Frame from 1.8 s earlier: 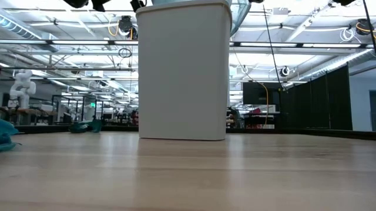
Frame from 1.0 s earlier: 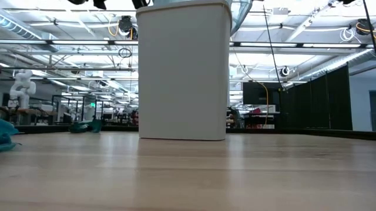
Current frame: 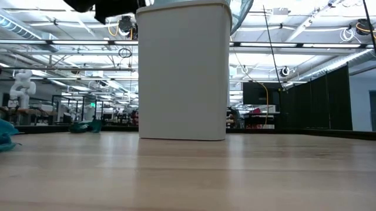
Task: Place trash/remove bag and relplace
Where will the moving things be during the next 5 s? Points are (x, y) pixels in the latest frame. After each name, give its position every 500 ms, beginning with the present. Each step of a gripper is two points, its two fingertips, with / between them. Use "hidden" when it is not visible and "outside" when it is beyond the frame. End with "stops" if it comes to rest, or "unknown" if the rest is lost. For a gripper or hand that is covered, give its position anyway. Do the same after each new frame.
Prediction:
white trash bin: (183, 70) (183, 70) (183, 70) (183, 70) (186, 70) (203, 68) (207, 68) stops
translucent blue trash bag: (206, 11) (204, 11) (207, 12) (207, 12) (209, 12) (218, 12) (221, 12) stops
robot's left gripper: outside outside outside outside (172, 4)/outside outside (171, 6)/outside (180, 14)/(179, 1) (179, 12)/outside (181, 12)/outside (181, 22)/(181, 9)

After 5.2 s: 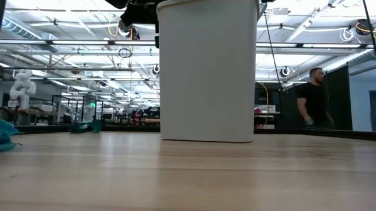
robot's left gripper: (182, 18)/(181, 5) (184, 7)/outside (185, 3)/outside outside outside outside outside outside outside outside outside

